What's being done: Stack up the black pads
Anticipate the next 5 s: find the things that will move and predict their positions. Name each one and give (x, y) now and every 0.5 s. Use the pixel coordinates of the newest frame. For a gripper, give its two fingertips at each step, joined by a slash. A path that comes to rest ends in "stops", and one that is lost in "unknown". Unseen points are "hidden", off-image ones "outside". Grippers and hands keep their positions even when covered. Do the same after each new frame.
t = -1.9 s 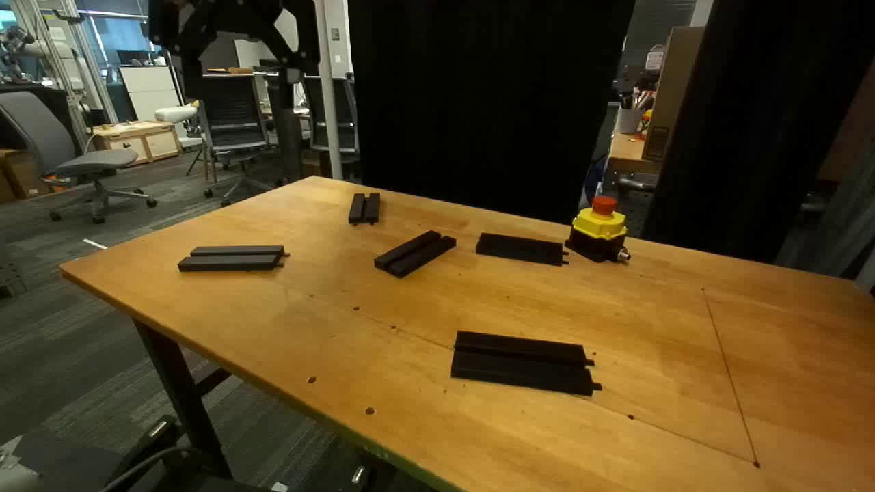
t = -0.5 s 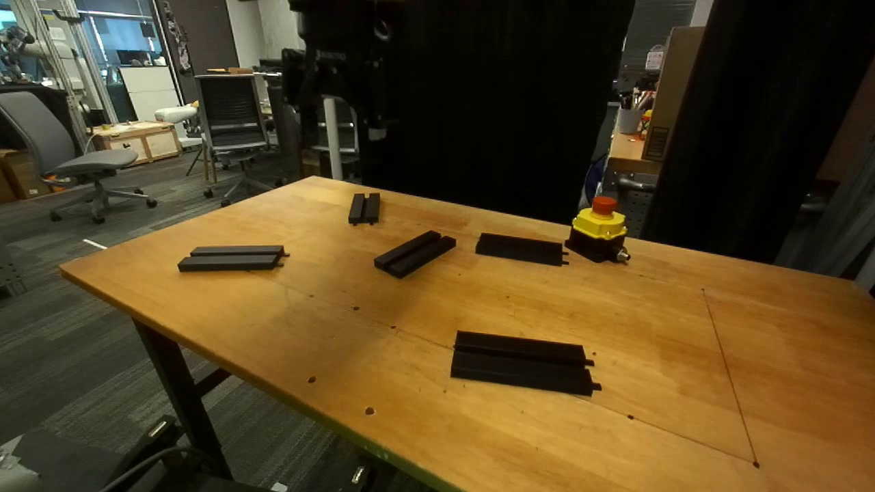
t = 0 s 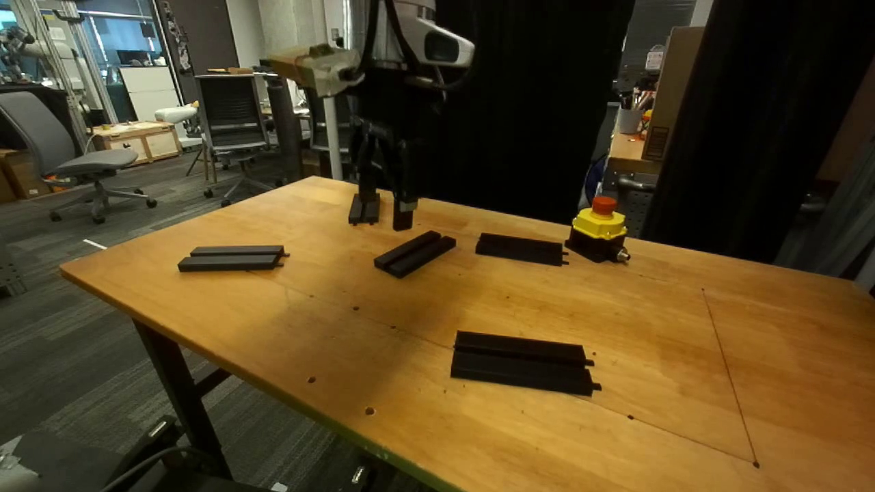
black grooved pad: (524, 362) (524, 362) (524, 362) (524, 362) (524, 362) (524, 362) (524, 362) (524, 362) (523, 357) (521, 332) (493, 241)
gripper: (404, 228)/(371, 204) (422, 300)/(410, 260) (454, 341)/(465, 292) (476, 365)/(510, 322) (497, 354)/(526, 314) (496, 352)/(509, 307) (493, 366)/(502, 318) (486, 384)/(494, 334) (489, 380)/(493, 341) (495, 354)/(490, 321) (482, 255)/(463, 234)

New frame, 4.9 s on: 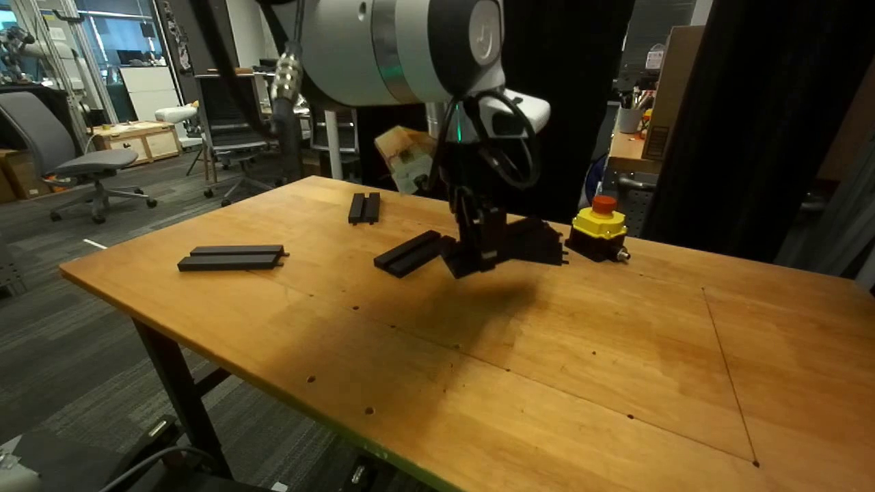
black grooved pad: (500, 247) (448, 200) (436, 208) (426, 219) (417, 231) (417, 239) (416, 244) stops
gripper: (487, 268)/(469, 246) (447, 217)/(422, 201) (437, 237)/(410, 223) (432, 249)/(405, 235) (422, 248)/(394, 236) (422, 256)/(395, 244) (421, 260)/(393, 248) (420, 256)/(393, 245) (419, 258)/(392, 246) (418, 260)/(391, 248) (424, 257)/(388, 241)

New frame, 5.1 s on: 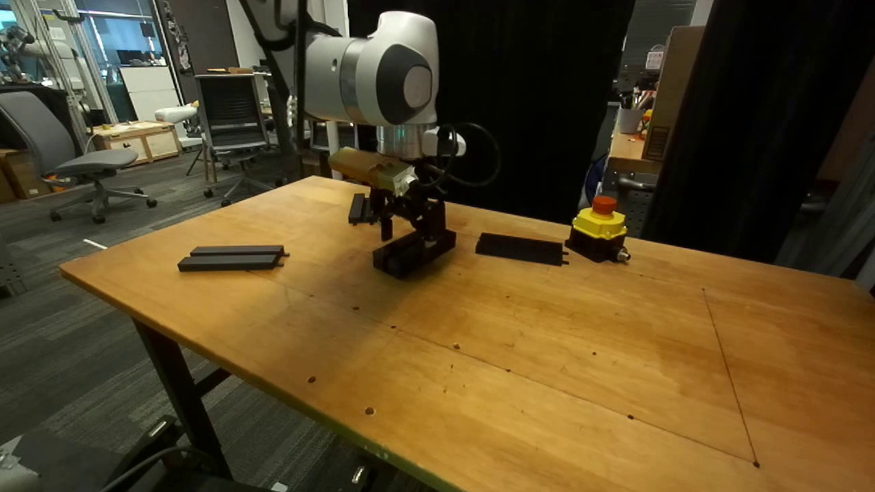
black grooved pad: (521, 249) (521, 249) (521, 249) (521, 249) (521, 249) (521, 249) (521, 249) (520, 248) (517, 244) (502, 209) (459, 190)
gripper: (425, 257)/(389, 241) (446, 223)/(419, 204) (468, 219)/(457, 200) (464, 241)/(471, 222) (479, 242)/(492, 223) (494, 248)/(503, 228) (508, 254)/(512, 233) (509, 258)/(511, 240) (507, 254)/(508, 239) (492, 221)/(489, 207) (462, 200)/(450, 189)

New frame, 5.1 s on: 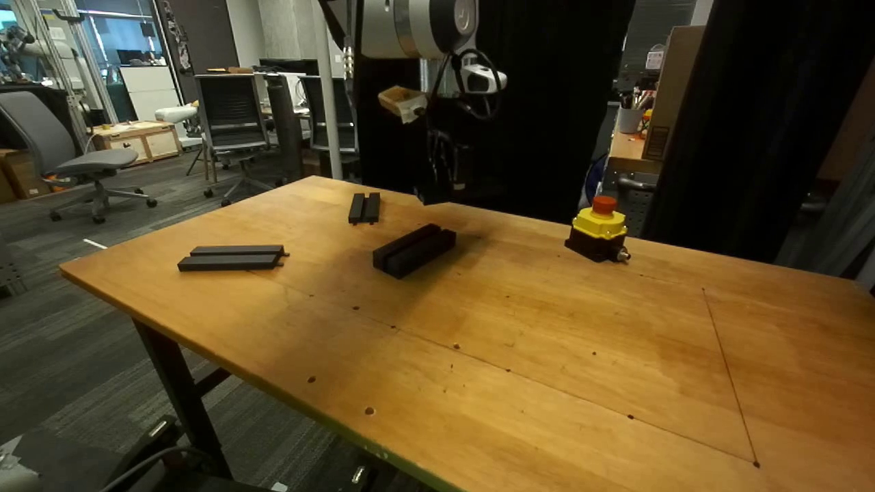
black grooved pad: (453, 187) (439, 209) (429, 224) (424, 230) (419, 234) (417, 234) (415, 234) (410, 236) stops
gripper: (458, 201)/(444, 190) (442, 223)/(417, 213) (440, 235)/(412, 227) (435, 238)/(407, 230) (429, 245)/(401, 237) (427, 245)/(399, 236) (425, 242)/(398, 233) (422, 245)/(395, 236) (421, 246)/(394, 236) (421, 246)/(394, 236) (424, 244)/(389, 229)

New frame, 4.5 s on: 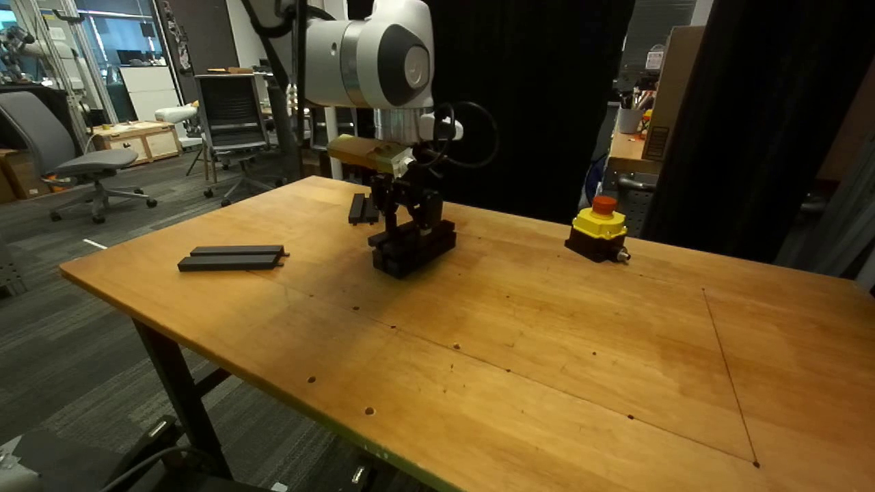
gripper: (421, 246)/(394, 235) (424, 243)/(389, 229) (423, 199)/(384, 192) (391, 170)/(349, 169) (393, 190)/(352, 194) (398, 208)/(359, 214) (385, 197)/(347, 203) (381, 205)/(343, 210) (386, 205)/(350, 210) (388, 207)/(351, 212) (381, 209)/(353, 212)

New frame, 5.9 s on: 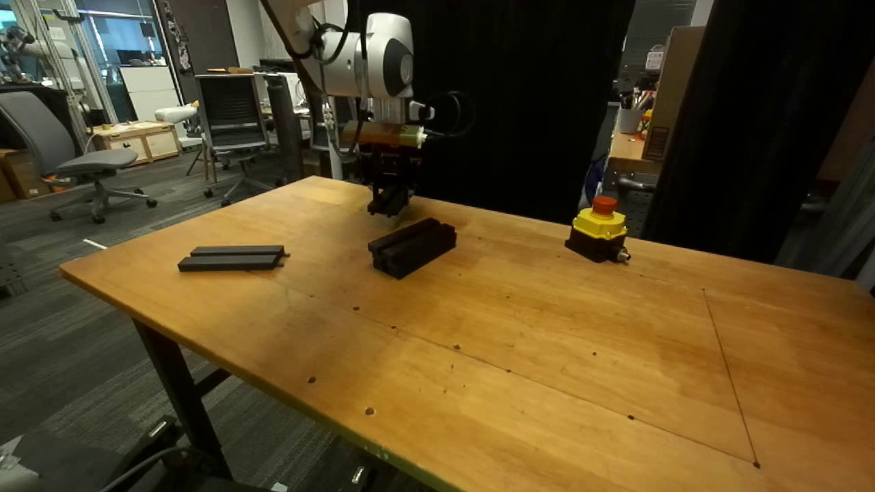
black grooved pad: (391, 200) (394, 199) (396, 198) (407, 206) (414, 217) (415, 225) (414, 227) (412, 227) stops
gripper: (407, 204)/(380, 201) (418, 212)/(392, 206) (414, 203)/(387, 197) (423, 210)/(397, 203) (426, 224)/(401, 216) (426, 234)/(402, 226) (425, 235)/(401, 227) (423, 232)/(398, 224) (420, 233)/(396, 225) stops

